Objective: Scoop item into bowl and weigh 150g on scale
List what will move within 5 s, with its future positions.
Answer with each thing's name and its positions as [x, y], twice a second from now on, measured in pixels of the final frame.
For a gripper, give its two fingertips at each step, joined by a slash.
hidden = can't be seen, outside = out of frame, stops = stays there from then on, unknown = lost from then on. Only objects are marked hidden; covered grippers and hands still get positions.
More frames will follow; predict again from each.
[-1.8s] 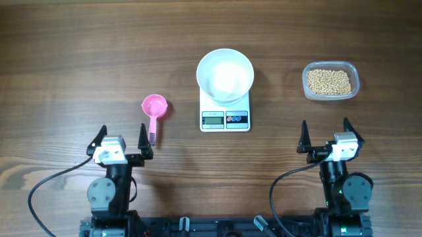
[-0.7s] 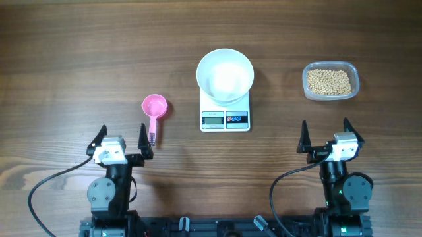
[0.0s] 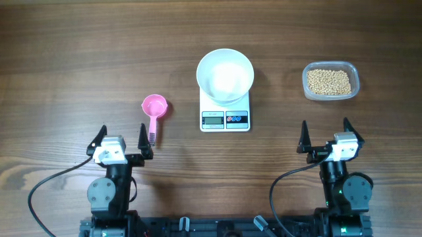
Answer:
robot's left gripper: [106, 126]/[142, 125] [116, 121]/[152, 126] [155, 132]/[185, 167] [129, 104]/[163, 120] [144, 111]/[172, 105] [117, 128]/[150, 114] [140, 137]/[167, 124] [137, 133]/[159, 121] [145, 131]/[162, 124] [148, 131]/[161, 125] [150, 129]/[159, 126]

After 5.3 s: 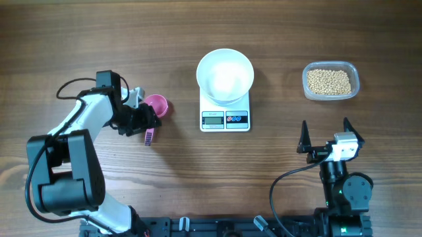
pink measuring scoop: [154, 114] [154, 114] [153, 115] [153, 109] [158, 83] [166, 72] [208, 53] [229, 46] [249, 51] [254, 57] [261, 61]
robot's left gripper: [148, 128]/[161, 124] [153, 127]/[160, 124] [156, 127]/[159, 126] [164, 126]/[164, 126] [169, 91]/[169, 91] [180, 81]/[180, 81] [226, 63]/[226, 63] [246, 58]/[246, 58] [269, 64]/[269, 64] [271, 68]/[271, 68] [279, 73]/[279, 73]
robot's right gripper: [305, 121]/[343, 119] [305, 121]/[343, 119] [305, 121]/[343, 119] [305, 121]/[343, 119] [305, 121]/[343, 119] [293, 124]/[320, 118] [299, 125]/[306, 117] [301, 107]/[294, 105] [292, 94]/[272, 109] [287, 98]/[276, 104] [287, 86]/[278, 92]

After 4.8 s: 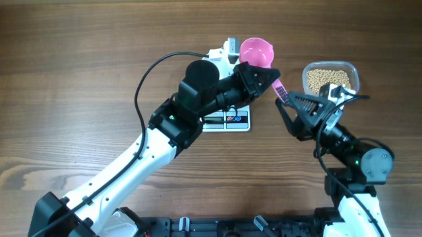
pink measuring scoop: [261, 61] [261, 62] [260, 61] [260, 61] [260, 61] [260, 61] [260, 59] [269, 57] [285, 60] [318, 66] [351, 81]
robot's left gripper: [278, 73]/[278, 73] [279, 73]/[279, 73] [278, 72]/[278, 72] [278, 72]/[278, 72] [278, 72]/[278, 72] [278, 72]/[278, 72] [278, 72]/[278, 71] [270, 80]/[284, 68] [239, 91]/[261, 83] [187, 107]/[218, 100] [189, 109]/[220, 103]
robot's right gripper: [289, 93]/[278, 99] [280, 87]/[273, 92] [279, 87]/[274, 91] [279, 87]/[275, 90] [279, 87]/[276, 89] [279, 87]/[277, 89] [277, 88]/[277, 88] [277, 87]/[277, 87] [298, 80]/[298, 80] [332, 83]/[333, 84] [350, 101]/[351, 102]

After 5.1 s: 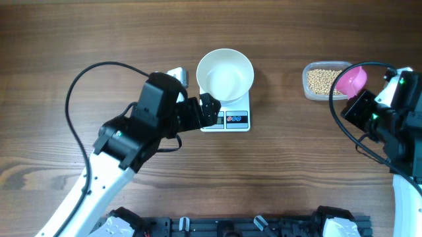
pink measuring scoop: [352, 86] [354, 85] [363, 68] [364, 68] [382, 63] [382, 64] [382, 64] [382, 65] stops
robot's left gripper: [191, 111]/[219, 105] [222, 124]/[222, 124] [225, 123]/[225, 123] [231, 119]/[231, 119] [230, 117]/[230, 117] [231, 116]/[231, 116] [230, 119]/[230, 119] [232, 118]/[232, 118] [230, 120]/[230, 120] [231, 118]/[231, 118] [228, 113]/[228, 113]
robot's right gripper: [350, 102]/[350, 102] [353, 101]/[354, 101] [360, 86]/[361, 86] [363, 84]/[363, 85] [377, 80]/[378, 81] [378, 79]/[378, 79] [377, 81]/[378, 81] [377, 82]/[377, 82] stops

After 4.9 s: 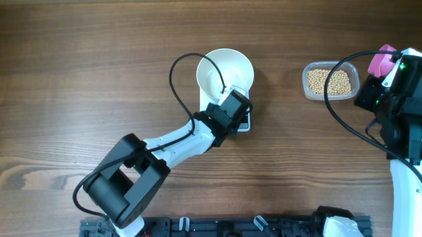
pink measuring scoop: [380, 67] [380, 67] [380, 67] [380, 67] [380, 67] [380, 67] [380, 67] [366, 74] [356, 77] [348, 69] [336, 64]
robot's left gripper: [227, 113]/[227, 113] [230, 115]/[230, 115] [230, 118]/[230, 118] [230, 118]/[230, 118] [230, 118]/[230, 118] [230, 118]/[230, 118] [236, 117]/[236, 117] [188, 81]/[188, 81] [84, 93]/[96, 84] [64, 114]/[88, 88] [63, 112]/[87, 86]
robot's right gripper: [376, 85]/[376, 85] [376, 85]/[376, 85] [376, 84]/[376, 84] [376, 84]/[377, 84] [376, 84]/[377, 84] [376, 84]/[377, 84] [376, 85]/[376, 85] [357, 92]/[358, 92] [358, 95]/[359, 95] [353, 81]/[354, 81] [343, 77]/[343, 77]

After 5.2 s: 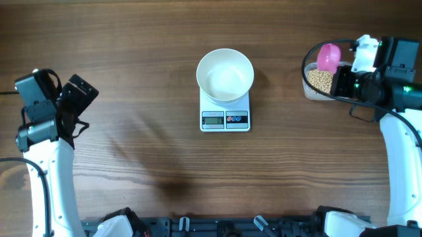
pink measuring scoop: [330, 64] [335, 75] [340, 86] [357, 78] [365, 69] [366, 58] [366, 46] [358, 44] [338, 58] [335, 70] [344, 71]
robot's left gripper: [63, 111]/[87, 85] [91, 111]/[112, 88] [132, 108]/[157, 92] [133, 107]/[163, 95] [92, 109]/[126, 94] [92, 112]/[125, 98] [94, 104]/[126, 90] [121, 97]/[151, 84] [143, 98]/[170, 87] stops
robot's right gripper: [334, 78]/[334, 78] [335, 89]/[335, 89] [344, 96]/[344, 97] [359, 87]/[359, 87] [365, 85]/[365, 85] [366, 79]/[366, 79] [370, 54]/[371, 54] [365, 56]/[365, 56] [345, 72]/[346, 72] [343, 81]/[344, 81] [353, 81]/[353, 80]

